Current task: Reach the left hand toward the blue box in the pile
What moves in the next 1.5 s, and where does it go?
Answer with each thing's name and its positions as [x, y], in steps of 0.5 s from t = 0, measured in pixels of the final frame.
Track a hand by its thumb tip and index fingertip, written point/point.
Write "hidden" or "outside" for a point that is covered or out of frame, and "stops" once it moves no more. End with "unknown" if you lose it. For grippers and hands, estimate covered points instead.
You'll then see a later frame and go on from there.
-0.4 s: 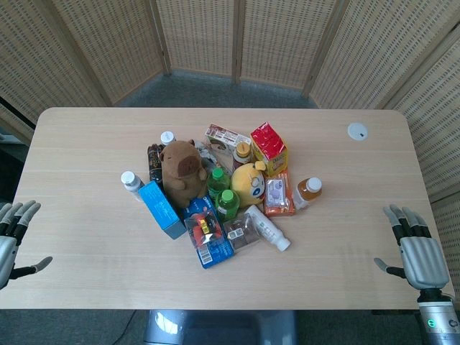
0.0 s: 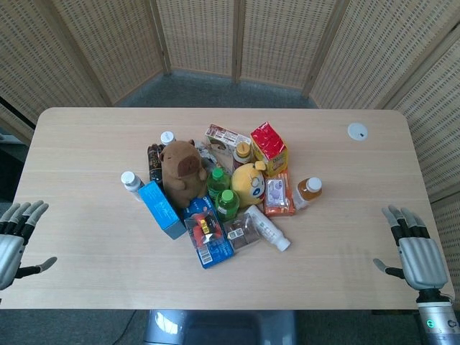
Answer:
left hand: [56, 258]/[47, 205] [111, 234]/[129, 187] [148, 228]/[176, 190] [152, 229]/[177, 204]
right hand: [374, 260]/[383, 209] [374, 259]/[384, 208] [378, 257]/[390, 206] [380, 256]/[392, 205]

